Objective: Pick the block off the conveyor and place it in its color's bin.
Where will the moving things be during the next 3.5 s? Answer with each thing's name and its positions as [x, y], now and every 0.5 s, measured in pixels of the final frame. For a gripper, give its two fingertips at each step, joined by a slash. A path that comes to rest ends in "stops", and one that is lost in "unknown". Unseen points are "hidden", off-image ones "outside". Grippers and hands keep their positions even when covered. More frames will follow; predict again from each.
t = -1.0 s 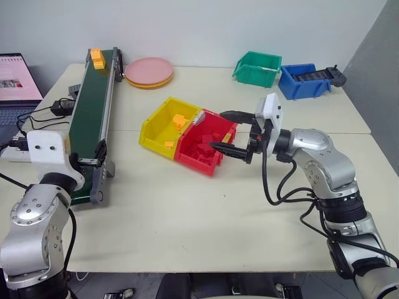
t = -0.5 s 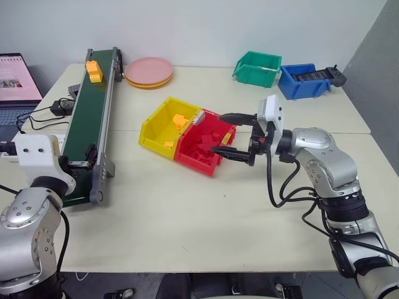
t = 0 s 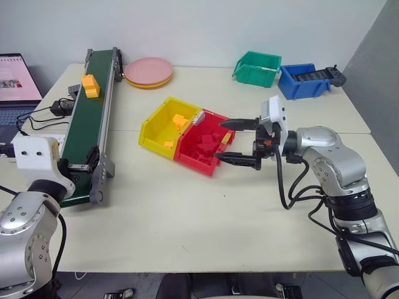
yellow-orange block: [90, 86] [86, 105] [81, 124] [75, 147] [70, 157] [96, 125] [162, 111] [173, 130]
left gripper: [55, 146]/[96, 147] [54, 145]/[94, 146] [53, 144]/[92, 145] [60, 145]/[100, 146] [62, 149]/[87, 149] [92, 117]/[115, 119] [162, 98]/[180, 106] [170, 98]/[189, 109]
right gripper: [219, 124]/[214, 155] [217, 130]/[214, 163] [215, 136]/[214, 170] [215, 141]/[216, 177] [217, 141]/[217, 176] [222, 135]/[220, 170] [242, 116]/[231, 149] [245, 116]/[233, 148]

